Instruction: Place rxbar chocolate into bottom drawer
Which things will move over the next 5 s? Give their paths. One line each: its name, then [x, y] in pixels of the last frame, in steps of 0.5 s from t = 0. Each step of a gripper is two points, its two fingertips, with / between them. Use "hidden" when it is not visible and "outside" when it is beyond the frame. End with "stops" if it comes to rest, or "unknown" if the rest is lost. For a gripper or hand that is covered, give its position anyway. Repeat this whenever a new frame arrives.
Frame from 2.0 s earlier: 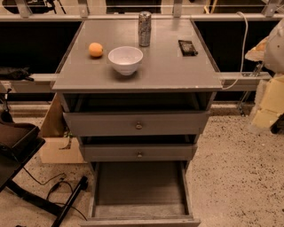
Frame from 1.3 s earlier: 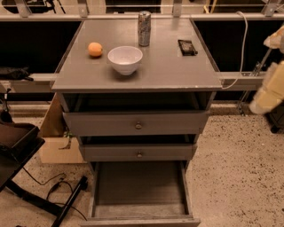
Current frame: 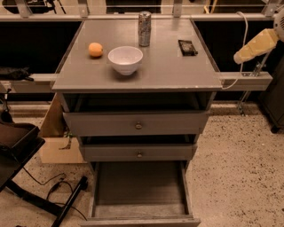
robot gripper with yellow fingers: [237, 59]/[282, 37] [231, 52]/[278, 34] [217, 36]/[262, 26] [202, 26]/[244, 23] [185, 27]/[225, 30] [175, 29]/[214, 32] [167, 35]/[206, 36] [169, 36]/[206, 36] [170, 36]/[206, 36] [170, 38]/[206, 39] [168, 42]/[203, 43]

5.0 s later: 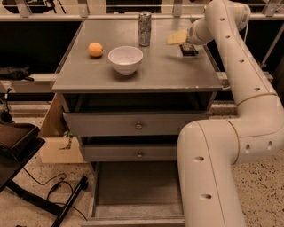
black rxbar chocolate bar: [188, 48] [188, 48] [188, 48] [188, 48] [188, 48] [189, 47] [190, 47] [203, 32] [215, 17] [227, 6] [239, 3]
robot gripper with yellow fingers: [168, 42]/[203, 43] [167, 46]/[199, 49] [170, 49]/[198, 53] [176, 51]/[197, 53] [180, 50]/[195, 51] [182, 49]/[195, 49] [184, 48]/[197, 48] [195, 33]/[210, 32] [205, 18]/[224, 16] [216, 7]/[237, 5] [228, 3]/[248, 2]

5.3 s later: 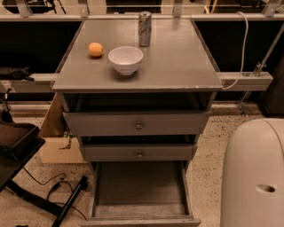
black rxbar chocolate bar: [247, 2] [254, 12] [262, 22] [268, 41] [266, 58] [268, 74] [277, 83] [257, 125] [227, 171] [224, 168] [223, 168]
robot gripper with yellow fingers: [236, 0]/[256, 0] [244, 12]/[265, 10] [253, 23]/[273, 19] [260, 41]/[279, 37] [260, 58]/[277, 53] [263, 74]/[279, 68] [276, 82]/[282, 78] [248, 120]/[262, 121] [218, 164]/[231, 167] [216, 162]/[229, 165] [215, 162]/[228, 165]

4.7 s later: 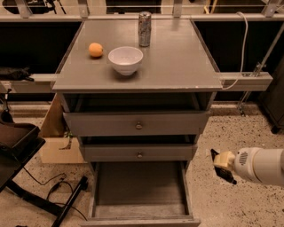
black rxbar chocolate bar: [223, 167] [216, 168] [196, 168] [186, 170] [176, 172] [167, 176] [158, 183] [156, 189] [160, 190] [159, 189] [157, 189]
robot gripper with yellow fingers: [215, 161]/[228, 164] [208, 162]/[221, 165] [189, 164]/[201, 166] [180, 167]/[191, 168] [171, 170]/[182, 171] [162, 174]/[172, 175] [153, 182]/[163, 183] [152, 189]/[162, 189] [155, 190]/[165, 189] [155, 189]/[165, 189] [153, 189]/[165, 189]

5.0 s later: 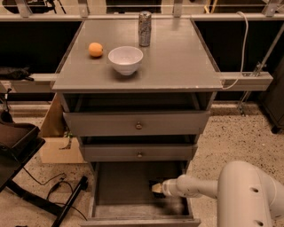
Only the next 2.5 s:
robot gripper with yellow fingers: [153, 189]/[165, 189] [149, 188]/[167, 189] [145, 188]/[169, 189] [147, 188]/[172, 189] [150, 186]/[177, 188] [150, 176]/[178, 179]

